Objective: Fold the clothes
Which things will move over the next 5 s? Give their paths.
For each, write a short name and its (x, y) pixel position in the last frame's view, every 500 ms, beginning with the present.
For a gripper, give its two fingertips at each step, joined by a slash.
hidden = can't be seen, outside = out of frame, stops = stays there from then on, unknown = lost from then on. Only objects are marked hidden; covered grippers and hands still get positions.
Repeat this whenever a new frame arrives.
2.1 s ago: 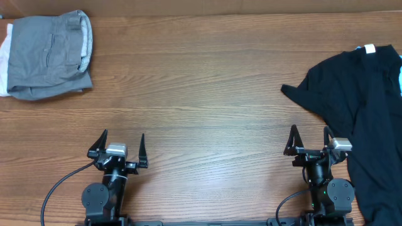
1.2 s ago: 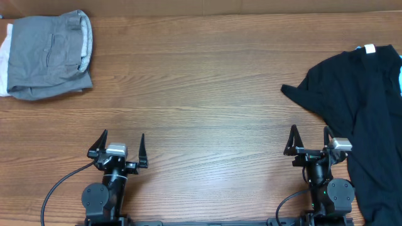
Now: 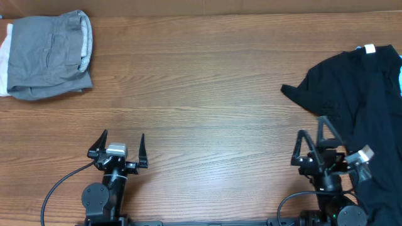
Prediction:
black T-shirt: (361, 116) (361, 116) (361, 116) (361, 116) (361, 116) (345, 113) (292, 107) (256, 105) (252, 105) stops
robot's left gripper: (107, 131)/(142, 134) (107, 131)/(142, 134) (107, 131)/(141, 134) (107, 131)/(141, 134) (107, 131)/(141, 134) (107, 131)/(141, 134) (107, 131)/(141, 134) (107, 131)/(141, 134) (107, 131)/(141, 134) (104, 126)/(141, 130) (117, 110)/(154, 125)
robot's right gripper: (302, 129)/(322, 118) (303, 76)/(338, 80) (299, 78)/(328, 82) (310, 94)/(335, 99) (307, 93)/(324, 97) (293, 87)/(293, 87) (213, 57)/(213, 57) (158, 102)/(172, 100) (251, 61)/(275, 76) (297, 96)/(327, 117) (288, 125)/(317, 145)

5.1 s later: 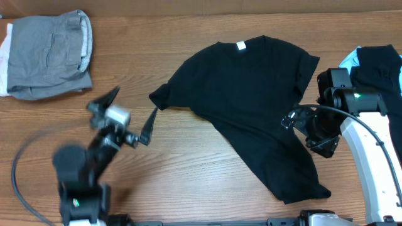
robot's left gripper: (118, 94)/(154, 112) (141, 77)/(166, 84) (150, 93)/(176, 93) (160, 101)/(176, 100) (169, 101)/(169, 101) stops
robot's right gripper: (284, 127)/(313, 147) (282, 133)/(310, 152) (282, 133)/(311, 152) (280, 142)/(309, 161) (273, 156)/(300, 175) (270, 145)/(294, 161) (277, 150)/(303, 165) (281, 156)/(291, 162) (280, 157)/(296, 166) (285, 159)/(290, 162) (290, 154)/(290, 154)

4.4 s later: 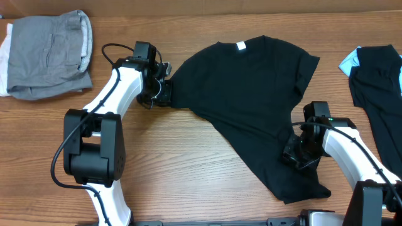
black T-shirt: (252, 105) (250, 103) (247, 100) (242, 96) (224, 90) (207, 85) (206, 90) (205, 93) stops
robot's left gripper: (168, 100)/(171, 100) (168, 99)/(170, 99) (162, 77)/(162, 77) (117, 36)/(117, 36) (44, 42)/(44, 42) outside (88, 25)/(117, 19) (97, 52)/(129, 45) (110, 95)/(139, 88) (114, 116)/(141, 108) (106, 122)/(131, 111)
robot's right gripper: (284, 159)/(291, 163) (289, 159)/(289, 159) (299, 126)/(299, 126) (343, 77)/(343, 77) (388, 67)/(388, 67) (342, 19)/(342, 19) (299, 20)/(325, 38) (296, 55)/(324, 72) (285, 98)/(309, 109) (270, 113)/(295, 122) (272, 131)/(294, 141)

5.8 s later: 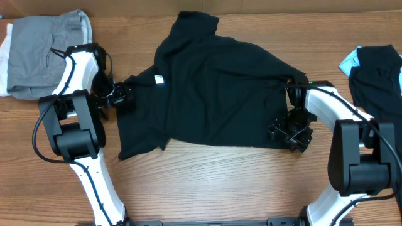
black T-shirt: (205, 93) (207, 94) (236, 102) (237, 103) (237, 104) (237, 104) (237, 104) (237, 104) (229, 102) (217, 99) (216, 99)
robot's left gripper: (109, 119)/(134, 109) (114, 120)/(132, 112) (123, 119)/(130, 116) (150, 94)/(172, 92) (166, 79)/(190, 79) (171, 78)/(191, 77) (180, 78)/(188, 77) (184, 73)/(184, 73) (147, 41)/(147, 41) (113, 42)/(143, 44) (141, 87)/(146, 86)
robot's right gripper: (273, 140)/(292, 151) (286, 150)/(286, 150) (317, 160)/(317, 160) (311, 145)/(334, 171) (304, 141)/(328, 166) (304, 142)/(328, 167) (304, 143)/(328, 168) (304, 144)/(328, 169) (304, 143)/(328, 168) (301, 130)/(322, 154) (307, 107)/(307, 107)

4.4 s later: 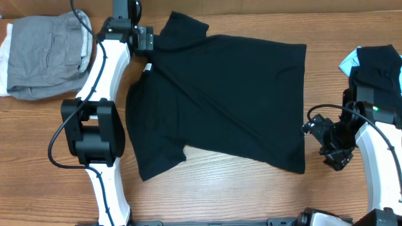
black T-shirt: (217, 99) (216, 99) (216, 99) (215, 102) (219, 108) (221, 111) stops
robot's left gripper: (115, 36)/(144, 38) (132, 81)/(148, 78) (150, 101)/(150, 101) (149, 110)/(149, 110) (146, 131)/(147, 131) (142, 120)/(142, 120) (118, 129)/(150, 118) (125, 158)/(158, 150) (126, 179)/(157, 167) (130, 190)/(156, 178) (148, 184)/(148, 184)
robot's right gripper: (302, 136)/(324, 161) (311, 108)/(312, 109) (288, 119)/(288, 119) (292, 122)/(292, 122) (300, 129)/(300, 129) (323, 126)/(323, 126) (326, 114)/(348, 140) (318, 129)/(339, 159) (311, 132)/(331, 161) (311, 134)/(331, 163) (303, 148)/(317, 170)

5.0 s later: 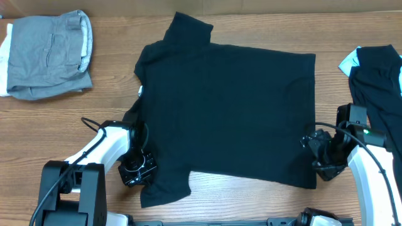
black T-shirt: (220, 112) (220, 112) (220, 112) (220, 112) (221, 113) (223, 100) (225, 87) stops
robot's left gripper: (148, 184)/(148, 184) (147, 173)/(147, 173) (147, 170)/(147, 170) (147, 168)/(148, 168) (147, 167)/(147, 167) (150, 121)/(150, 121) (153, 91)/(153, 91) (155, 91)/(155, 91) (135, 66)/(162, 59) outside (154, 26)/(178, 28)
robot's right gripper: (303, 148)/(317, 170) (301, 158)/(310, 173) (296, 170)/(303, 189) (294, 177)/(298, 192) (294, 187)/(294, 187) (306, 153)/(306, 153) (308, 125)/(308, 125) (305, 111)/(306, 114) (310, 84)/(326, 109) (309, 70)/(332, 91) (288, 88)/(314, 105)

